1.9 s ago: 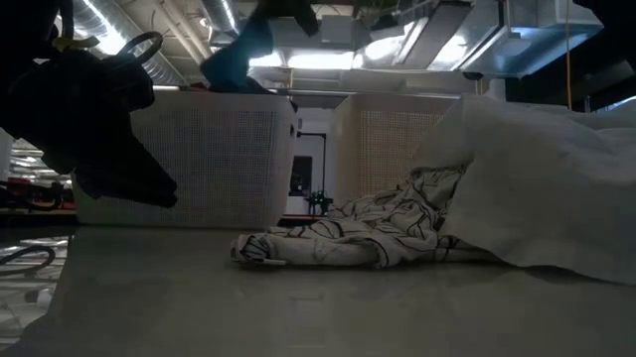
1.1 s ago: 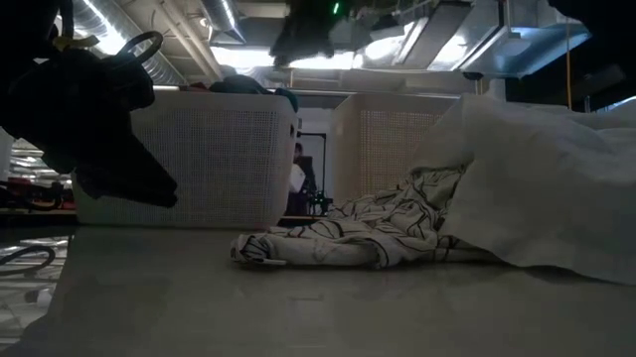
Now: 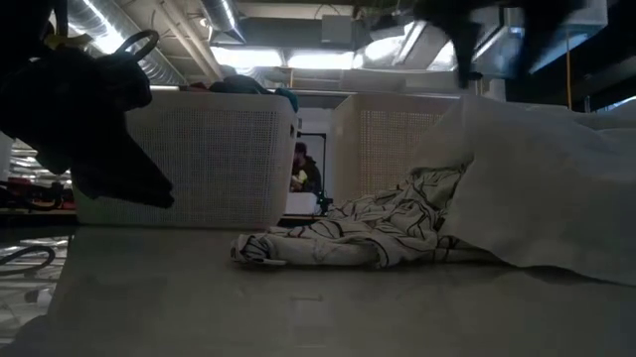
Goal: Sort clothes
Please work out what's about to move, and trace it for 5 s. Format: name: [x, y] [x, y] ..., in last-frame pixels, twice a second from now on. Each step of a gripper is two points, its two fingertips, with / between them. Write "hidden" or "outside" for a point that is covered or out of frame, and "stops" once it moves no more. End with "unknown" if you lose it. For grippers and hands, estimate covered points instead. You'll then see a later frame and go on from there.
plain white garment: [545, 186] [542, 191] [540, 192] [526, 156] [502, 105] [467, 94] [432, 110] [418, 113] [411, 121] [409, 134] [407, 144]
white garment with black line pattern: [427, 220] [427, 220] [427, 220] [418, 218] [413, 211] [419, 204] [420, 207] [418, 218] stops
left gripper: [172, 186]/[171, 203] [174, 185]/[173, 201] [177, 183]/[175, 200] [179, 182]/[176, 199] [179, 182]/[176, 199] [179, 182]/[176, 199] [180, 181]/[177, 198] stops
right gripper: [463, 87]/[519, 77] [498, 152]/[556, 157] [527, 181]/[558, 188] outside outside outside outside outside outside outside [431, 47]/[438, 55]

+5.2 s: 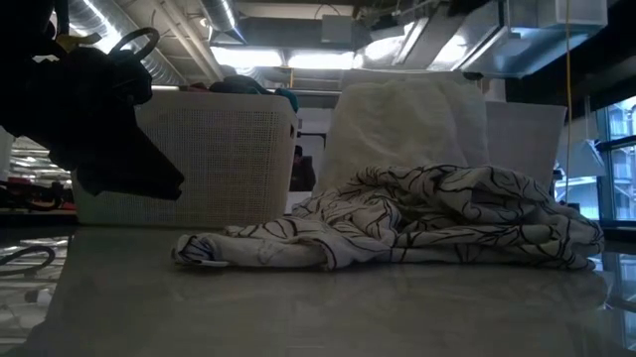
plain white garment: [407, 144] [407, 144] [407, 144] [399, 144] [372, 145] [367, 106] [387, 80] [450, 72] [430, 115] [431, 135] [431, 137]
white garment with black line pattern: [417, 222] [417, 222] [417, 222] [417, 222] [402, 222] [374, 221] [378, 228] stops
right gripper: [446, 10]/[453, 15] [512, 87]/[527, 103] [487, 144]/[491, 163] [446, 114]/[446, 146] [395, 114]/[400, 122] [383, 8]/[393, 12] outside outside [403, 54]/[424, 51] [402, 69]/[427, 66] [403, 41]/[422, 41]

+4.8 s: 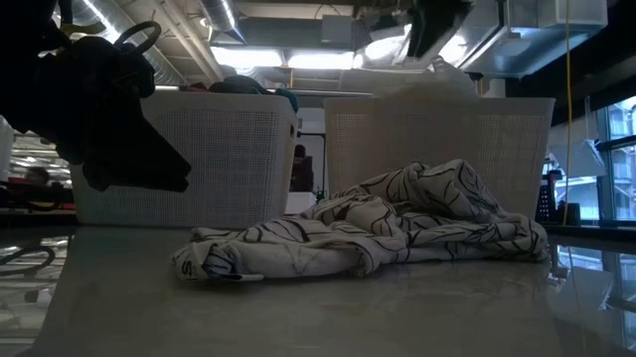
plain white garment: [431, 137] [431, 137] [431, 137] [431, 137] [431, 137] [431, 137] [431, 137] [431, 138] [430, 148] [429, 160] [429, 164]
white garment with black line pattern: [380, 226] [380, 226] [380, 226] [369, 231] [360, 237] [376, 195] [387, 95] [394, 21] [429, 87] [437, 138] [437, 145]
left gripper: [190, 170]/[186, 187] [190, 170]/[186, 187] [190, 170]/[186, 187] [190, 170]/[186, 187] [190, 170]/[186, 187] [190, 170]/[186, 187] [190, 170]/[186, 187] [190, 170]/[186, 187] [190, 170]/[186, 187] [190, 170]/[186, 187] [192, 146]/[189, 161]
right gripper: [408, 55]/[419, 58] [396, 20]/[425, 17] [389, 117]/[422, 122] [386, 191]/[416, 201] [396, 217]/[413, 226] [401, 154]/[410, 159] [390, 22]/[399, 27] outside [447, 107]/[458, 109] [436, 111]/[460, 114] [441, 88]/[467, 92]

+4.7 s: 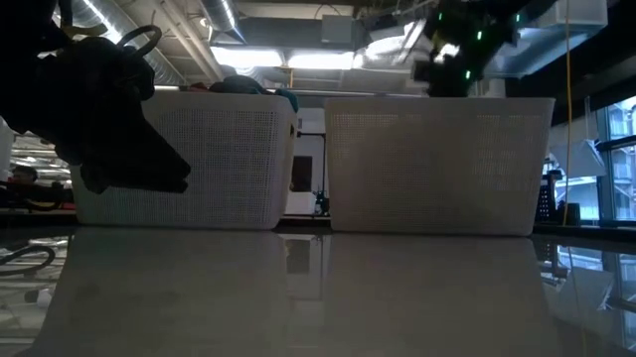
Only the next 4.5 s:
left gripper: [190, 170]/[186, 187] [194, 131]/[191, 144] [199, 92]/[197, 100] [184, 82]/[182, 90] [170, 72]/[168, 80] [158, 66]/[156, 73] [157, 71]/[156, 78] stops
right gripper: [429, 114]/[461, 117] [448, 71]/[471, 75] [467, 28]/[480, 33] [486, 45]/[496, 52] [505, 63]/[513, 71] [521, 78]/[526, 86] stops

